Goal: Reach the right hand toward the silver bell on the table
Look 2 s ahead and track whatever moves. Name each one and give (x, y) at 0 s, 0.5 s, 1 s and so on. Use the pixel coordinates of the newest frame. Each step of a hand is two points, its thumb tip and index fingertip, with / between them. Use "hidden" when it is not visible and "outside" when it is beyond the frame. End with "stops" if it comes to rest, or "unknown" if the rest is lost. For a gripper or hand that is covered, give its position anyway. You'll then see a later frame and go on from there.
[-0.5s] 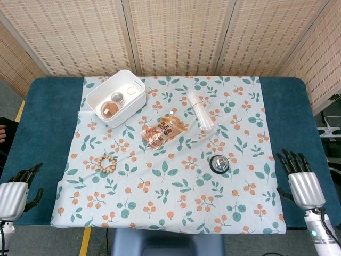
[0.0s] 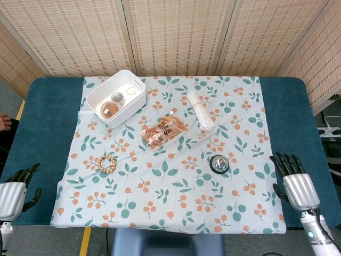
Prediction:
right robot hand: (274, 185)/(270, 156) (262, 181)/(250, 159) (237, 178)/(223, 157) (228, 174)/(214, 156) (225, 174)/(212, 157)
bystander's hand: (9, 118)/(11, 123) (3, 110)/(5, 115) (5, 113)/(7, 118) stops

